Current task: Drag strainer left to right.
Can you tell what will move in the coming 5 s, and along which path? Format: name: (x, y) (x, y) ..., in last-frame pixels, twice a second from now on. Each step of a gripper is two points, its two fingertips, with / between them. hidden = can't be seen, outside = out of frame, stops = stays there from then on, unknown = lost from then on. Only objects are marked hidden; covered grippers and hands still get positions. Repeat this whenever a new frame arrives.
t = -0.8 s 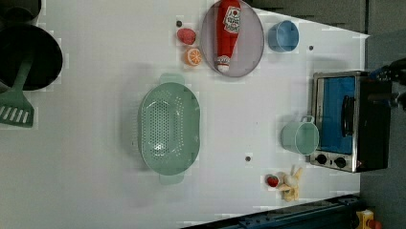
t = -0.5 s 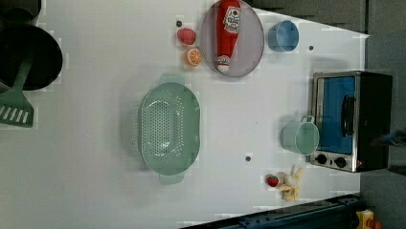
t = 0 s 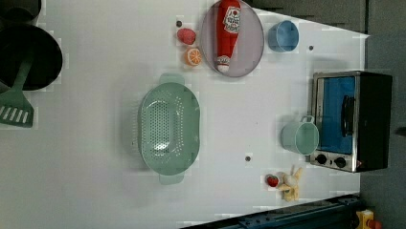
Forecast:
green strainer: (169, 128) (169, 128) (169, 128) (169, 129) (171, 129) (177, 131) (182, 132) (204, 129) (231, 124) (257, 120) (265, 121)
black robot gripper: (395, 132)/(404, 162) (277, 139)/(292, 170) (183, 140)/(199, 173) (173, 132)/(181, 164) (172, 130)/(177, 159) (180, 125)/(184, 155) (187, 121)/(190, 150) (208, 117)/(210, 146) (233, 114)/(234, 141) (256, 110)/(257, 136) (265, 110)/(266, 134)

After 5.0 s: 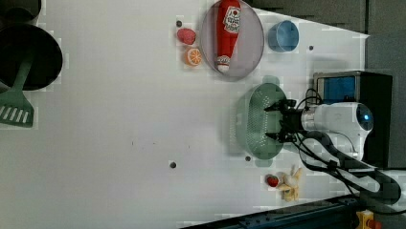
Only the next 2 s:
black robot gripper: (264, 109)/(265, 134) (272, 111)/(277, 135) (297, 111)/(307, 137) (358, 117)/(369, 146) (396, 125)/(404, 156)

